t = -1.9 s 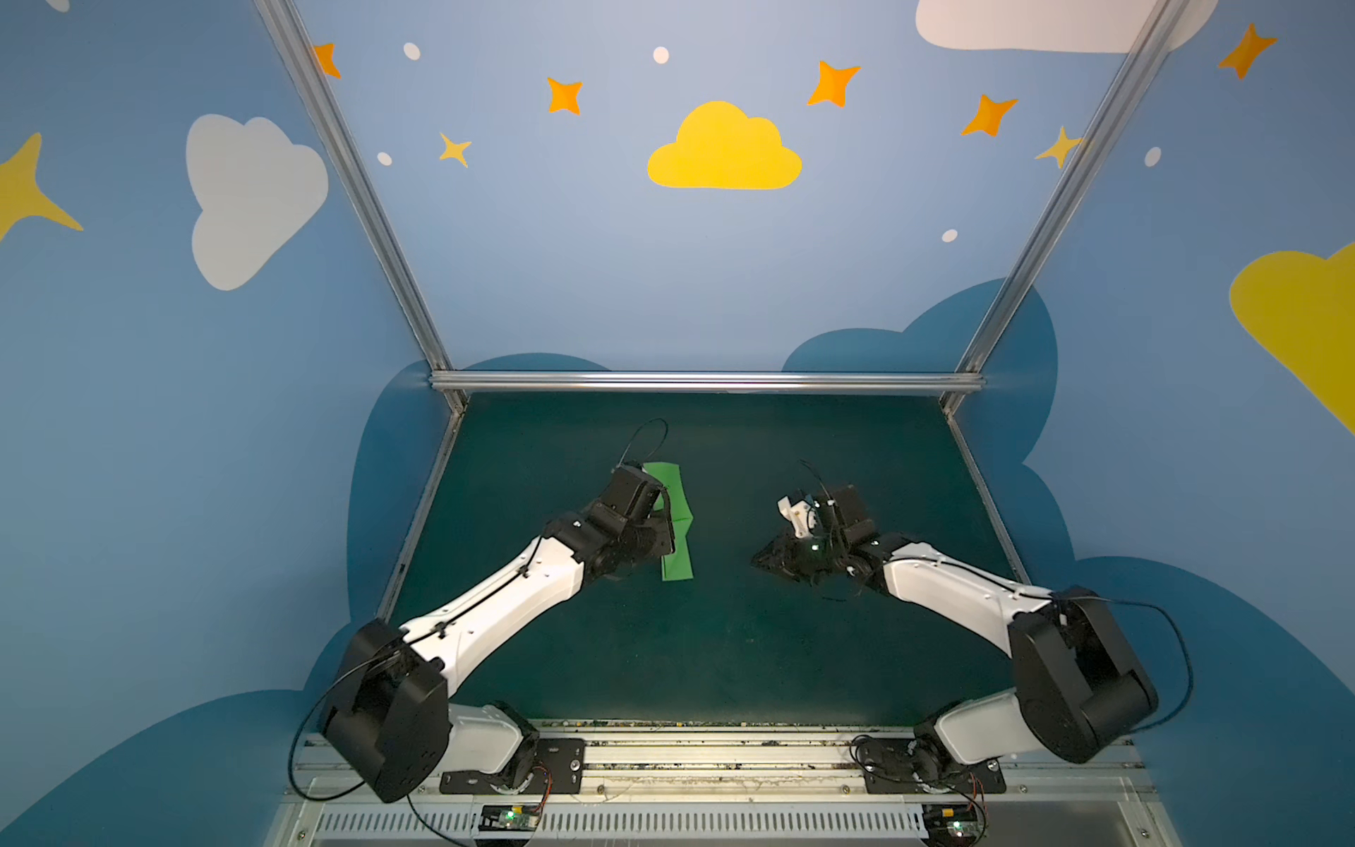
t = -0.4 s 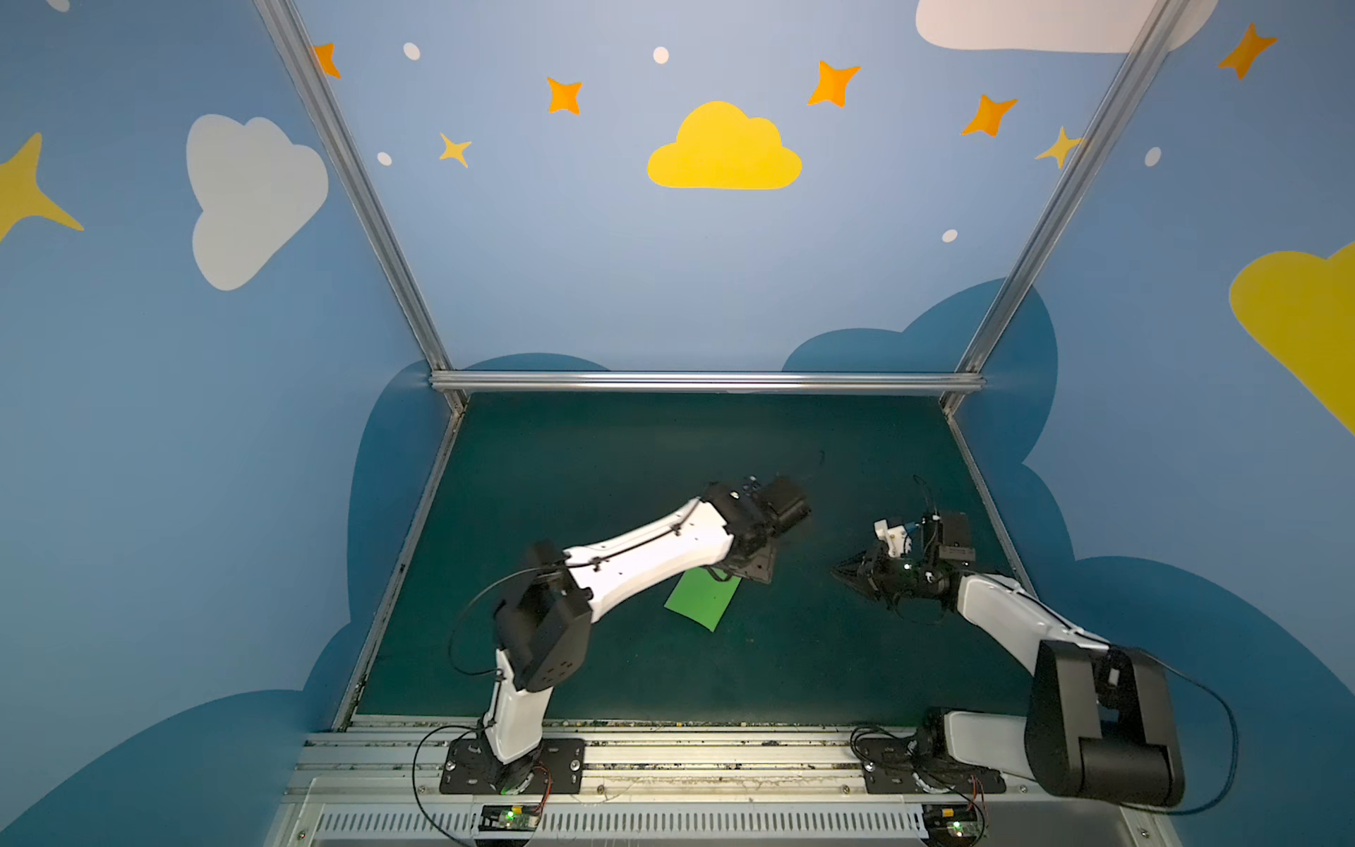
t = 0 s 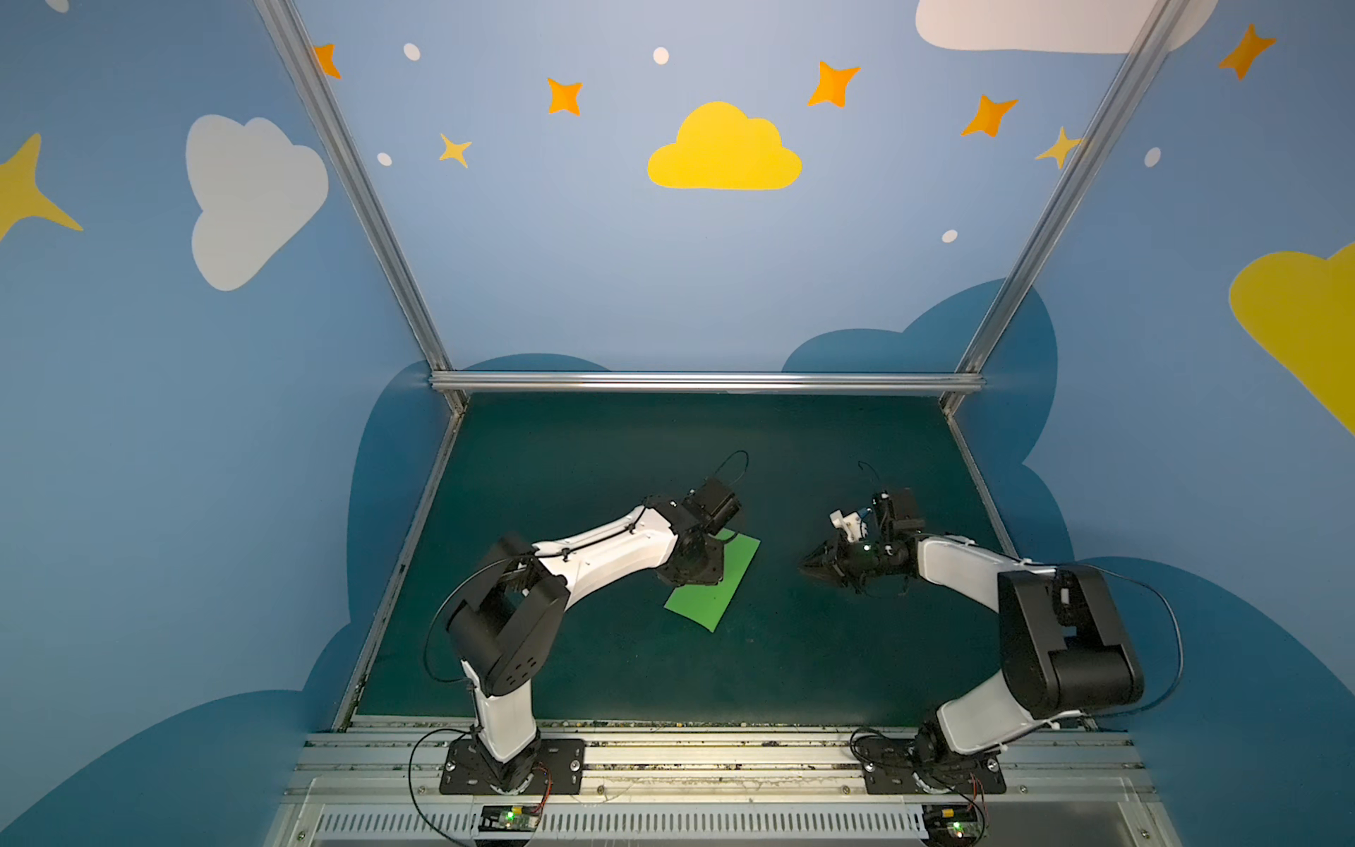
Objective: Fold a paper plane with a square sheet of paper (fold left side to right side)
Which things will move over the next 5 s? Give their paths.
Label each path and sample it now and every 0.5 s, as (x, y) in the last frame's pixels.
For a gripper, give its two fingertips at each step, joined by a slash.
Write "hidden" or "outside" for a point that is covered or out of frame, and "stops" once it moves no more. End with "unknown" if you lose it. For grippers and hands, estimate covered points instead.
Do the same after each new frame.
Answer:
left gripper: (718, 582)/(709, 582) (720, 610)/(711, 612) (737, 616)/(728, 618) (701, 593)/(700, 587) (699, 591)/(699, 582) (707, 591)/(710, 582) (715, 587)/(721, 576) (713, 589)/(718, 579) (702, 594)/(705, 586) stops
right gripper: (802, 570)/(802, 561) (763, 550)/(763, 543) (758, 548)/(758, 542) (747, 582)/(747, 576) (743, 595)/(743, 589) (745, 599)/(745, 593) (745, 599)/(745, 593) (745, 599)/(745, 593) (745, 597)/(745, 591) (738, 600)/(739, 594) (723, 622)/(725, 615)

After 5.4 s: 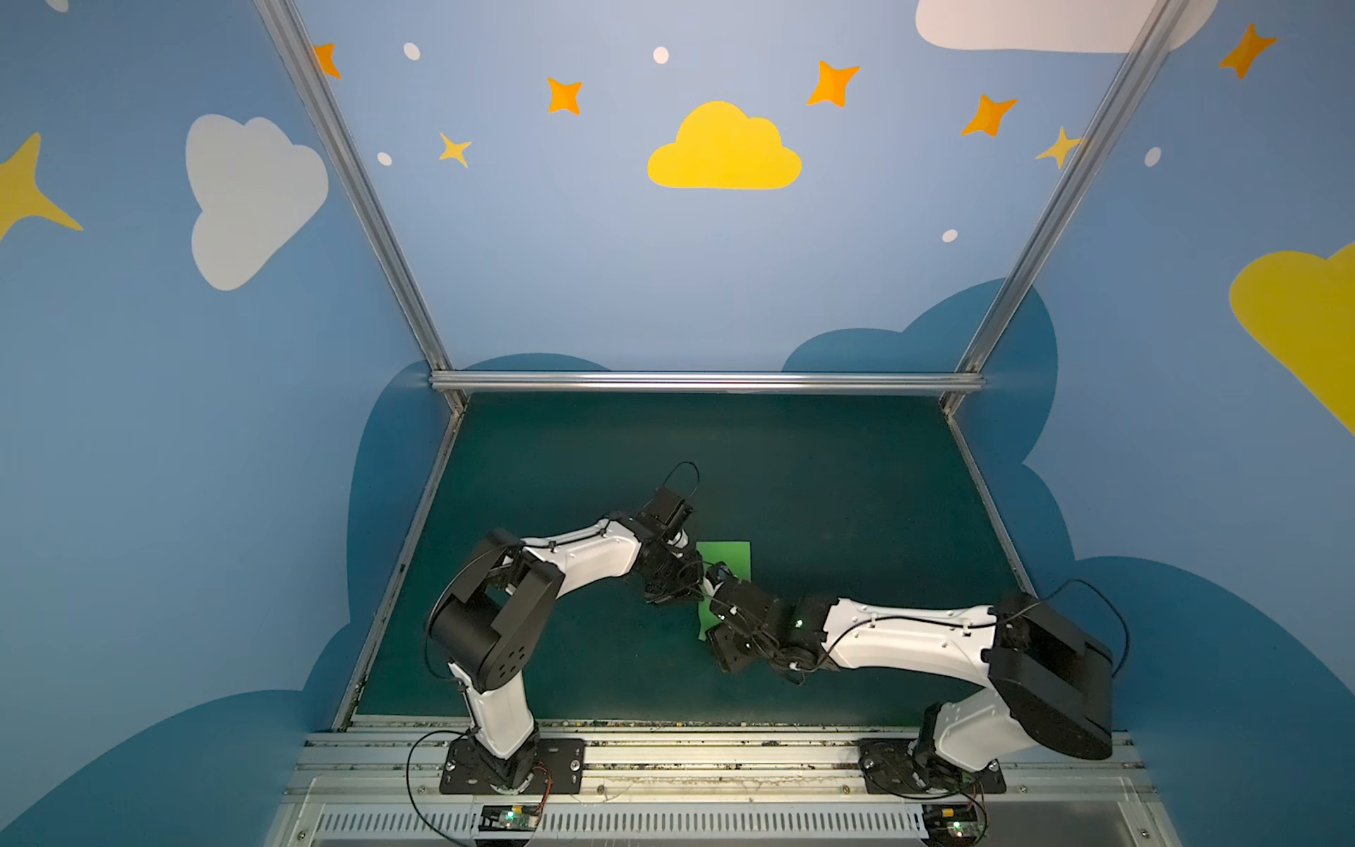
left gripper: (699, 595)/(703, 587) (700, 600)/(703, 591) (703, 599)/(705, 591) (705, 597)/(707, 589) (705, 597)/(707, 589) (705, 560)/(710, 553) (710, 559)/(718, 554) stops
right gripper: (709, 642)/(714, 633) (708, 648)/(714, 638) (710, 650)/(717, 639) (714, 648)/(720, 637) (714, 648)/(720, 637) (722, 648)/(727, 637) (727, 645)/(732, 635) (732, 634)/(736, 623) (738, 623)/(742, 612) (744, 617)/(747, 606) (749, 610)/(752, 600)

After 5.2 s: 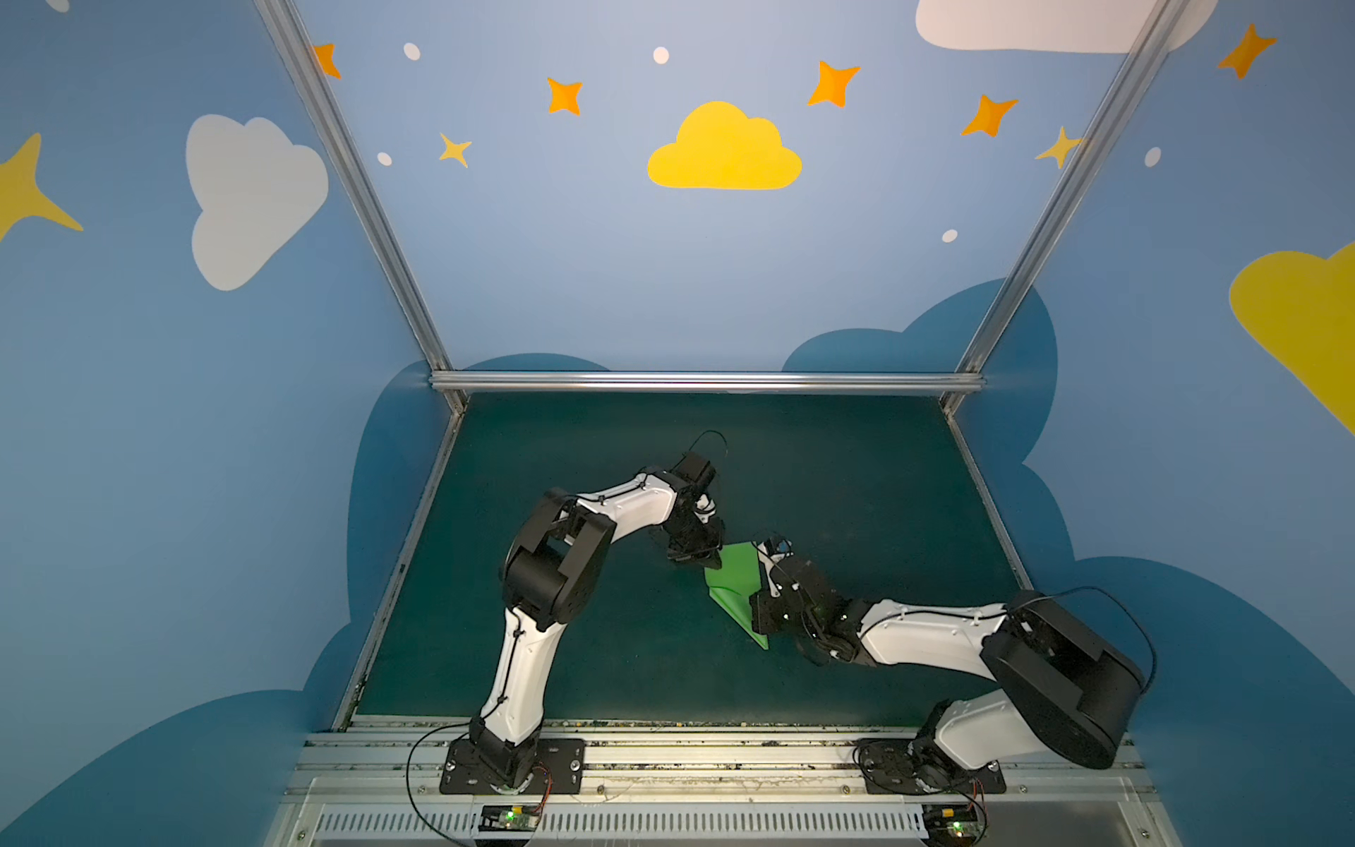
left gripper: (714, 567)/(722, 563) (714, 567)/(722, 563) (714, 567)/(722, 563) (711, 564)/(720, 559) (724, 587)/(733, 580) (733, 608)/(741, 602) (727, 613)/(735, 606) (708, 604)/(714, 597) (690, 591)/(696, 583) (718, 601)/(726, 595) (722, 606)/(730, 599)

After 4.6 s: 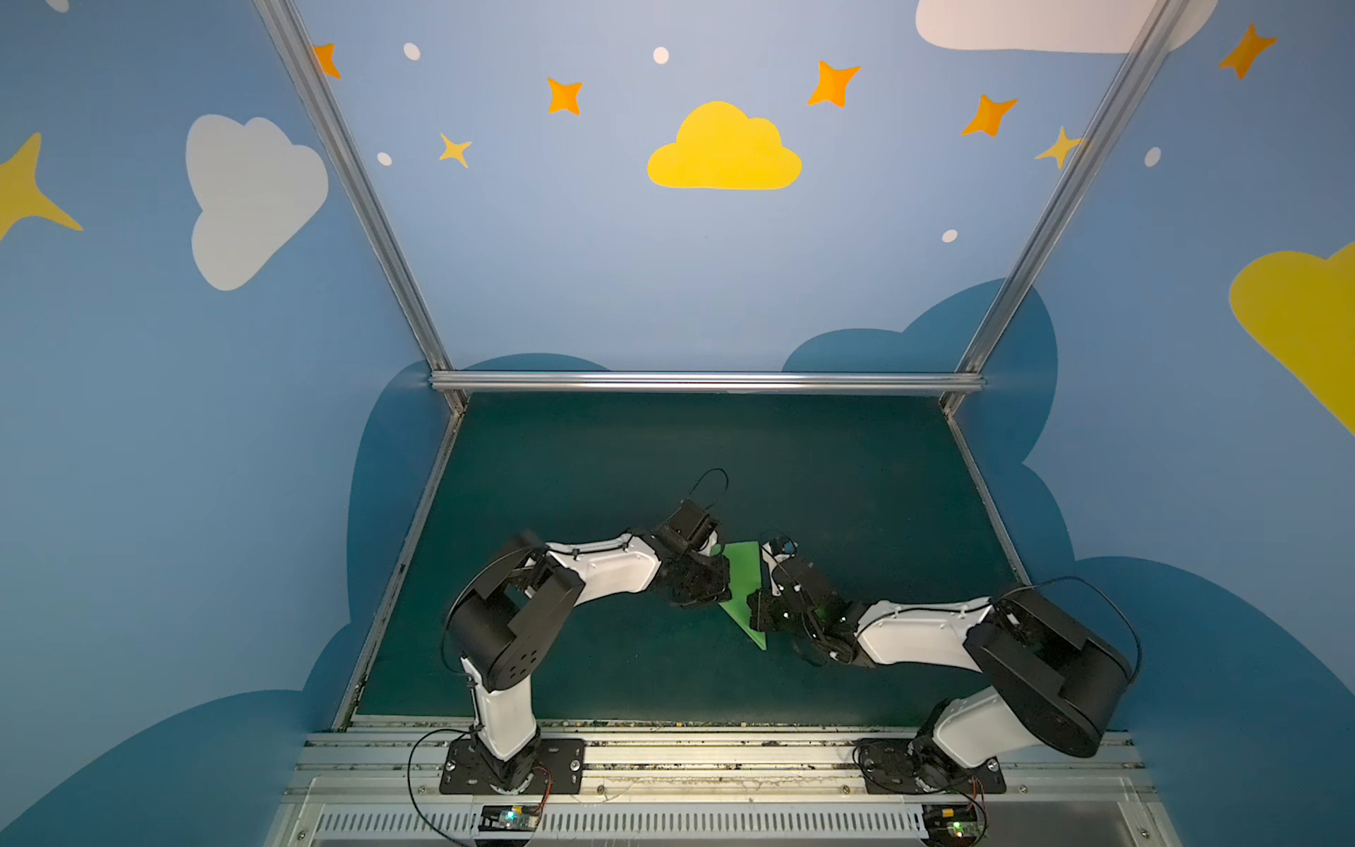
right gripper: (749, 606)/(752, 597) (753, 606)/(754, 598) (750, 613)/(750, 604) (737, 622)/(737, 613) (737, 626)/(737, 618) (748, 633)/(748, 625) (756, 640)/(756, 632) (762, 648)/(762, 639) (763, 645)/(764, 637) (749, 631)/(750, 622) (748, 637)/(748, 628)

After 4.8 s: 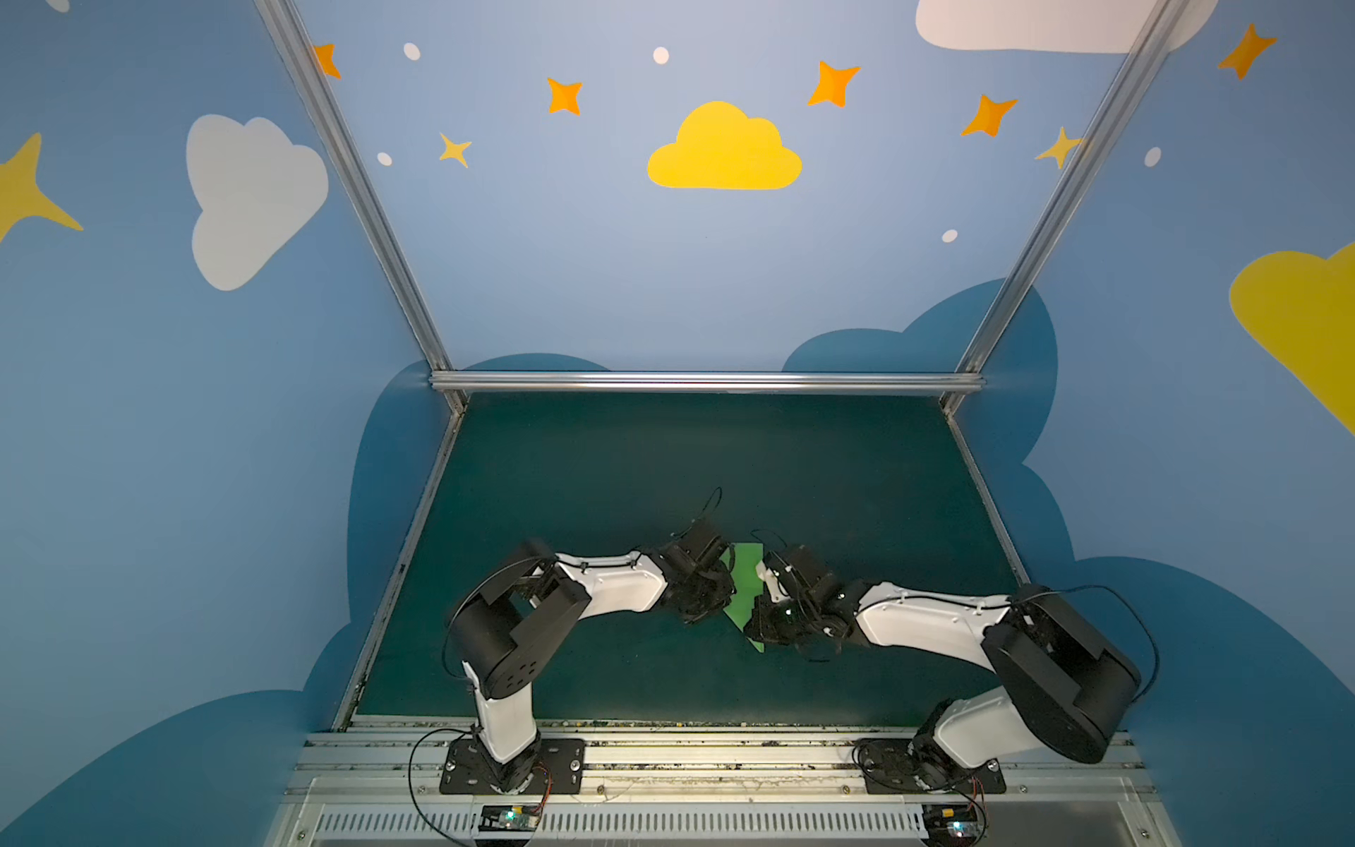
left gripper: (720, 608)/(728, 601) (720, 608)/(728, 601) (721, 595)/(730, 589) (726, 565)/(734, 558) (723, 557)/(731, 550) (711, 582)/(718, 574) (725, 585)/(733, 577) (749, 591)/(756, 582) (756, 597)/(762, 589) (743, 603)/(749, 594) (715, 598)/(722, 590)
right gripper: (745, 633)/(745, 625) (753, 642)/(753, 634) (760, 653)/(760, 644) (765, 664)/(765, 656) (770, 660)/(770, 652) (772, 632)/(774, 623) (784, 614)/(786, 606) (780, 601)/(781, 593) stops

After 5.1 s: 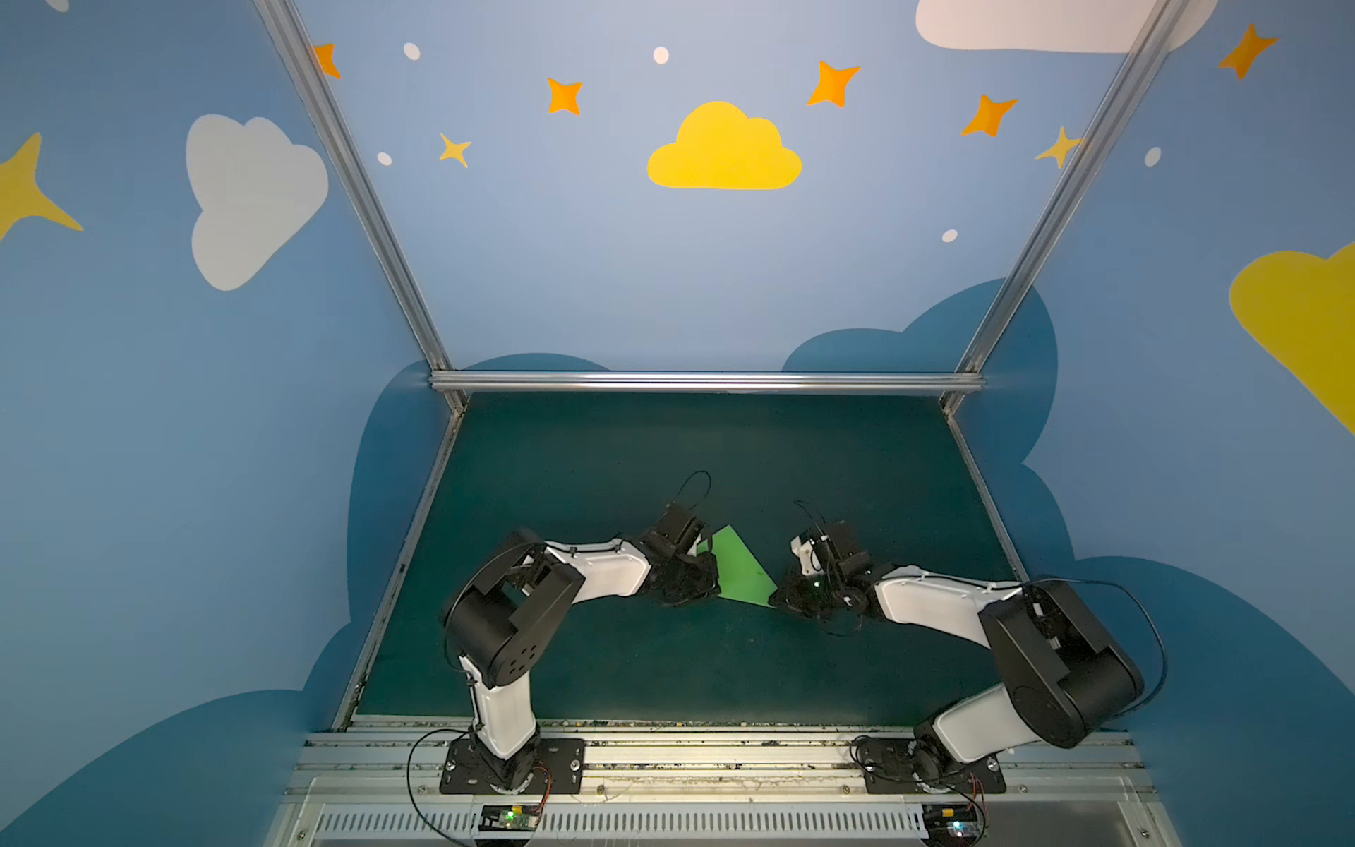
left gripper: (711, 597)/(718, 589) (711, 587)/(719, 579) (733, 588)/(741, 579) (742, 598)/(751, 589) (741, 600)/(749, 591) (737, 603)/(746, 595) (730, 606)/(738, 598) (728, 602)/(737, 592) stops
right gripper: (771, 603)/(771, 595) (771, 603)/(771, 595) (771, 603)/(771, 595) (777, 606)/(777, 597) (796, 612)/(796, 604) (810, 614)/(810, 606) (789, 600)/(789, 592) (780, 600)/(780, 591) (779, 597)/(779, 589) (779, 598)/(779, 590) (771, 605)/(771, 596)

